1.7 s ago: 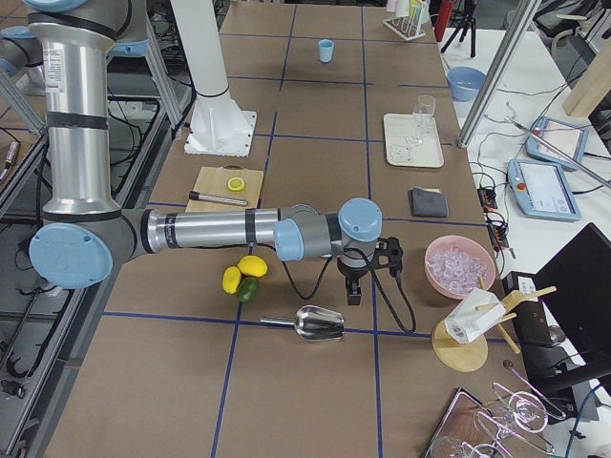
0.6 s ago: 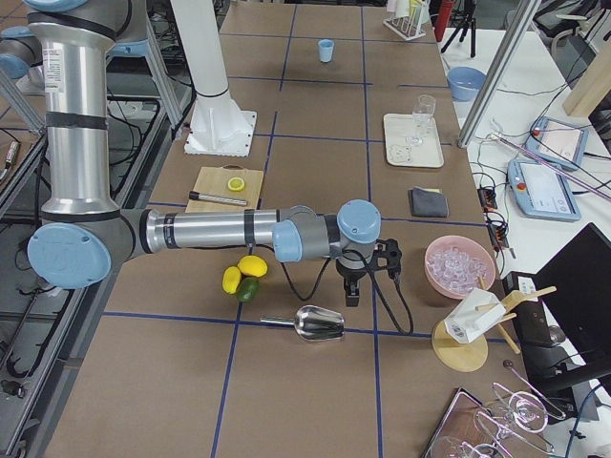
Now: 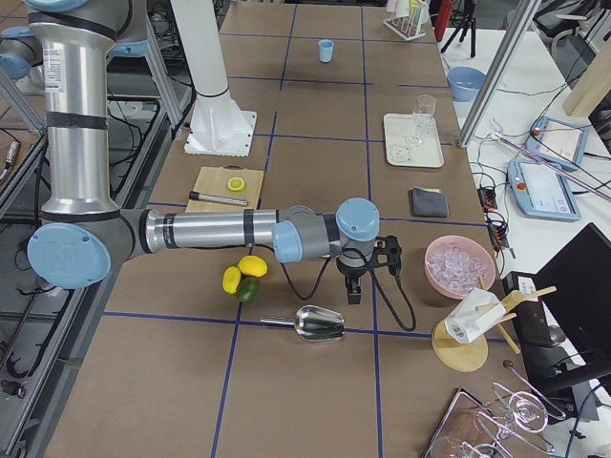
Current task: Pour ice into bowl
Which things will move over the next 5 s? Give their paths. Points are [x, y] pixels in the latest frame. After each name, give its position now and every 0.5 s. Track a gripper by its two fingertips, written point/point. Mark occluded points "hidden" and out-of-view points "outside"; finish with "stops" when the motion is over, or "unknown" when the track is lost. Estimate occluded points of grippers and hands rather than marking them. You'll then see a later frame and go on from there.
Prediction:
pale green bowl: hidden hidden [330, 242] [330, 242] [330, 242] [330, 242] [330, 239] [330, 212] [330, 165] [330, 120] [329, 112]
robot's left gripper: outside/[339, 2] outside/[339, 2] outside/[341, 1] outside/[340, 1] outside/[340, 1] outside/[341, 0] outside/[341, 0] outside outside outside outside
robot's right gripper: [348, 266]/[351, 298] [349, 261]/[353, 292] [347, 258]/[350, 289] [344, 254]/[348, 284] [341, 233]/[343, 259] [329, 234]/[329, 257] [322, 243]/[322, 258] [328, 235]/[328, 236] [341, 181]/[341, 182] [326, 134]/[326, 135] [324, 121]/[324, 122]

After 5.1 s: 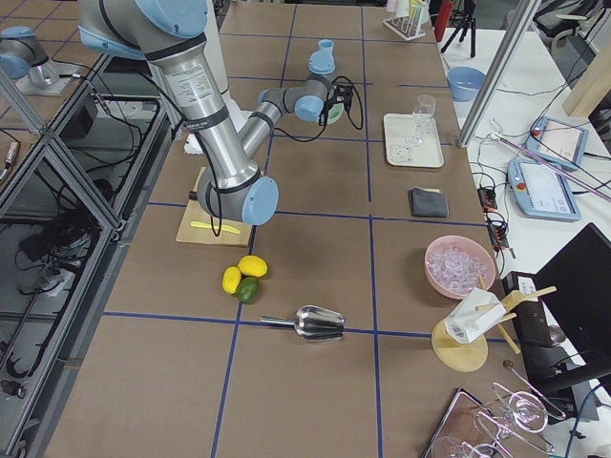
pale green bowl: [328, 112] [318, 108] [316, 109] [319, 113] stops
robot's left gripper: outside outside outside outside outside [361, 1]/[357, 8] [342, 20]/[337, 27] [328, 24]/[325, 31] [319, 36]/[318, 44] [313, 41]/[313, 51] [319, 40]/[319, 50]
robot's right gripper: [325, 120]/[325, 120] [314, 113]/[314, 114] [310, 120]/[310, 120] [313, 122]/[313, 123] [315, 120]/[313, 124] [325, 105]/[319, 120] [333, 114]/[326, 133] [332, 118]/[325, 137] stops

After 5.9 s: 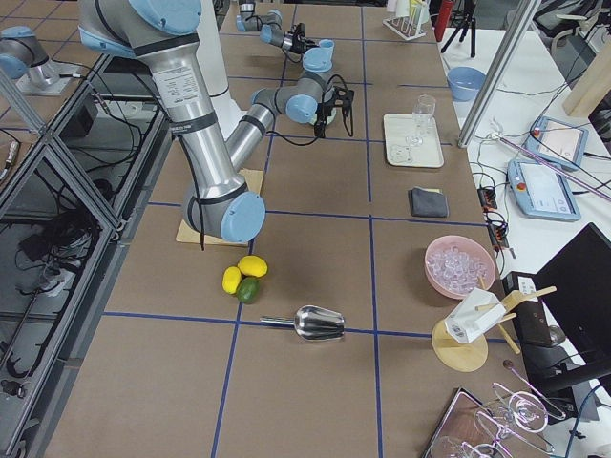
light blue cup: [326, 51] [326, 50] [327, 49] [329, 47] [332, 45] [335, 42] [336, 46] [335, 52] [332, 62] [330, 70] [328, 77]
robot's left gripper: [321, 49]/[322, 60] [324, 47]/[324, 58] [327, 45]/[329, 56] [329, 45]/[332, 56] [331, 48]/[332, 56] [338, 44]/[337, 52] [344, 45]/[340, 55] [344, 52]/[339, 62] [339, 67]/[333, 78] [341, 66]/[336, 80] [339, 72]/[333, 85]
robot's right gripper: [328, 117]/[322, 137] [328, 117]/[322, 137] [328, 117]/[322, 137] [328, 117]/[323, 137] [329, 116]/[324, 136] [330, 116]/[324, 136] [333, 117]/[327, 137] [335, 125]/[328, 146] [340, 137]/[332, 158] [343, 150]/[334, 170] [344, 153]/[335, 174]

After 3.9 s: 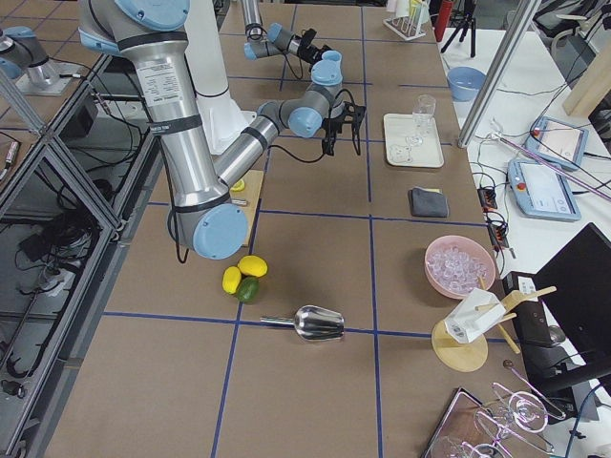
light blue cup: [332, 61] [330, 69] [328, 76] [326, 82] [324, 86] [322, 86] [320, 86] [319, 83] [321, 76] [322, 66] [322, 60]
robot's left gripper: [339, 65]/[333, 76] [342, 66]/[336, 80] [340, 71]/[334, 85] [336, 77]/[330, 88] [333, 84]/[328, 91] [330, 87]/[326, 91] [330, 86]/[326, 89] [331, 78]/[326, 86] [331, 71]/[326, 85] [328, 64]/[325, 77] [326, 60]/[324, 72]
robot's right gripper: [339, 135]/[331, 156] [343, 148]/[334, 169] [344, 153]/[335, 174] [343, 155]/[334, 176] [342, 160]/[333, 180] [342, 163]/[332, 183] [342, 163]/[332, 183] [344, 159]/[335, 180] [346, 155]/[338, 177] [351, 150]/[342, 172] [352, 148]/[344, 170]

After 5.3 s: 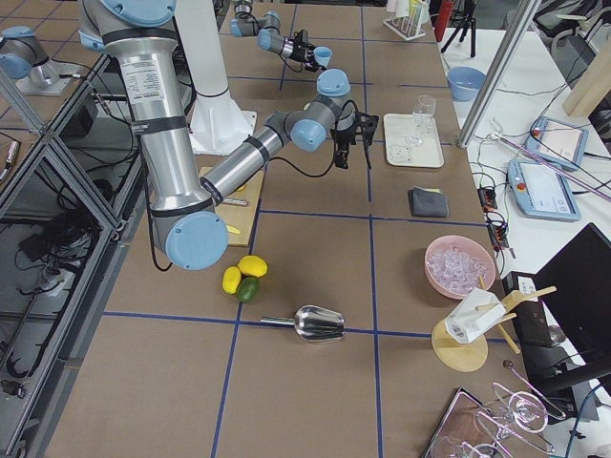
robot's left gripper: [325, 58]/[325, 69] [326, 55]/[326, 63] [328, 48]/[327, 55] [331, 47]/[330, 55] [333, 49]/[333, 56] [334, 51]/[334, 59] [334, 52]/[333, 60] [332, 50]/[331, 61] [331, 46]/[329, 56] [325, 47]/[322, 57] [318, 49]/[313, 58]

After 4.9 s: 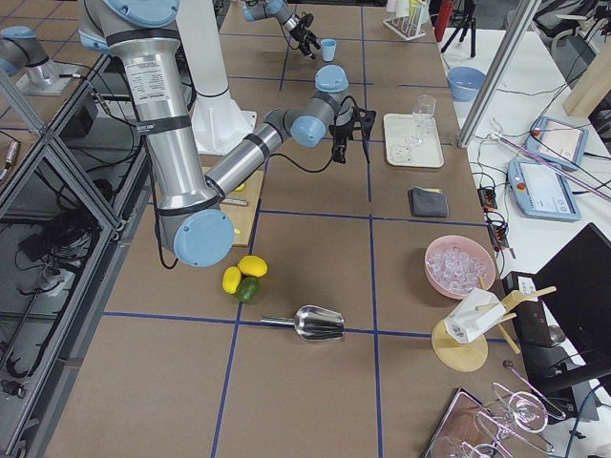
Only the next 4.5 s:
robot's left gripper: [319, 49]/[315, 58] [311, 45]/[304, 54] [313, 32]/[304, 42] [328, 19]/[319, 29] [346, 14]/[338, 23] [350, 7]/[346, 14] stops
robot's right gripper: [350, 140]/[343, 162] [348, 138]/[341, 160] [337, 127]/[331, 149] [326, 112]/[320, 132] [313, 106]/[307, 125] [312, 110]/[306, 126] [318, 114]/[312, 128] [319, 118]/[316, 129] [320, 122]/[319, 122] [324, 120]/[323, 121]

